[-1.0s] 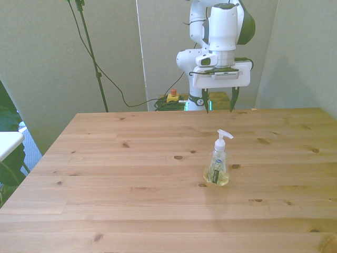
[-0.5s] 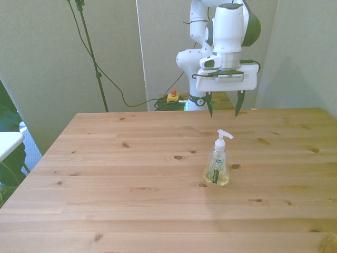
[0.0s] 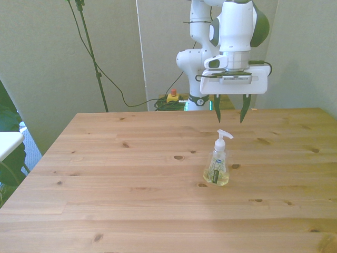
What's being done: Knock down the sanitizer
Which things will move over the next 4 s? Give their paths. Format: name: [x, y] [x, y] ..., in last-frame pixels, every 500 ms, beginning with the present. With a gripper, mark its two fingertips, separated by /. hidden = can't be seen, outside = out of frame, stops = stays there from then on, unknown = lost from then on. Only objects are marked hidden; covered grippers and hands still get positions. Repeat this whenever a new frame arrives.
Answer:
clear sanitizer pump bottle: [217, 163] [217, 163] [217, 163] [217, 167] [199, 207] stops
robot gripper: [220, 123]/[241, 123] [229, 134]/[241, 135] [230, 147]/[233, 147] [221, 153]/[223, 154] [204, 164]/[206, 165] [195, 176]/[197, 177] [194, 181]/[197, 182] [195, 177]/[212, 181] [200, 163]/[229, 168]

